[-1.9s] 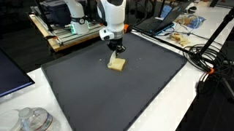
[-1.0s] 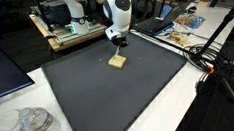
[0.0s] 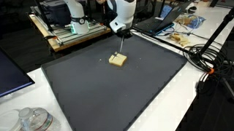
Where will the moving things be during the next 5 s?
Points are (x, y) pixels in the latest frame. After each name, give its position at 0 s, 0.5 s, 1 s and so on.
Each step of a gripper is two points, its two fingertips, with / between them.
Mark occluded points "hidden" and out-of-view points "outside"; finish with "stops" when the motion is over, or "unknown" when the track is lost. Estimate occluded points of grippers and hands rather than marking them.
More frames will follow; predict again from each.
white plastic scraper: (122, 44) (124, 44) (126, 44) (124, 43) (123, 43) (124, 40) (129, 37) (130, 39) (130, 41) (130, 43) (129, 45)
gripper: (122, 40)/(123, 40) (124, 39)/(124, 39) (126, 43)/(126, 43) (124, 46)/(125, 46) (123, 47)/(124, 47) (123, 44)/(124, 44) (128, 40)/(128, 40) (129, 43)/(129, 43) (128, 45)/(128, 45) (128, 45)/(129, 45) (127, 43)/(127, 44)

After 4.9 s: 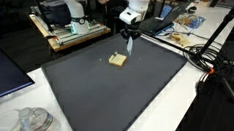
white plastic scraper: (130, 45) (127, 44) (123, 48) (118, 53) (114, 57) (112, 57) (110, 56) (109, 53) (113, 47) (116, 42) (121, 41)
gripper: (127, 44)/(128, 44) (123, 41)/(124, 41) (123, 47)/(123, 47) (120, 51)/(121, 51) (111, 55)/(112, 55) (106, 53)/(107, 53) (107, 55)/(107, 54) (106, 53)/(106, 53) (106, 49)/(107, 49) (110, 42)/(111, 42) (113, 41)/(113, 40)

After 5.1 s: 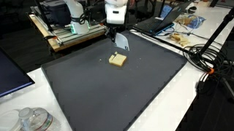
white plastic scraper: (122, 42) (129, 51) (137, 46) (135, 42) (127, 40) (123, 41) (123, 42) (124, 43) (123, 48) (123, 52) (124, 53)
gripper: (113, 42)/(113, 41) (119, 51)/(119, 51) (128, 49)/(128, 48) (126, 44)/(126, 44) (118, 39)/(119, 39) (116, 40)/(116, 40) (116, 40)/(117, 40) (119, 40)/(119, 40) (117, 45)/(117, 45) (116, 49)/(117, 49) (117, 50)/(117, 50)

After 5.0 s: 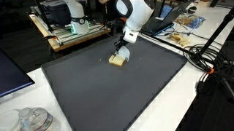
white plastic scraper: (124, 53) (124, 54) (124, 55) (124, 56) (124, 56) (124, 56) (124, 56) (125, 57) (126, 57) (126, 57) (123, 55)

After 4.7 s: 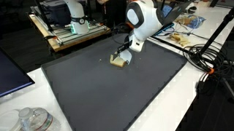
slice of bread: (119, 60) (116, 59) (114, 57) stops
white plastic scraper: (125, 56) (122, 55) (119, 53) (116, 51) (116, 51) (117, 52) (117, 52) (118, 53) (122, 55) (125, 57) (128, 58)
gripper: (118, 53)/(118, 52) (112, 49)/(113, 49) (109, 48)/(110, 48) (109, 48)/(110, 48) (109, 48)/(109, 48) (109, 48)/(110, 48) (110, 49)/(110, 49) (111, 50)/(112, 50) (115, 53)/(115, 52) (117, 54)/(117, 54) (121, 56)/(121, 56)

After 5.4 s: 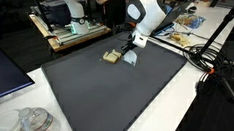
white plastic scraper: (130, 58) (130, 49) (130, 40) (130, 36) (129, 32) (128, 32) (130, 33) (136, 38) (133, 45) (129, 53) (124, 55)
gripper: (122, 55)/(122, 55) (122, 45)/(122, 45) (124, 39)/(124, 39) (124, 35)/(124, 36) (124, 32)/(124, 32) (122, 32)/(122, 33) (124, 33)/(124, 33) (129, 36)/(129, 37) (128, 44)/(129, 44) (122, 49)/(122, 49) (116, 50)/(117, 49)

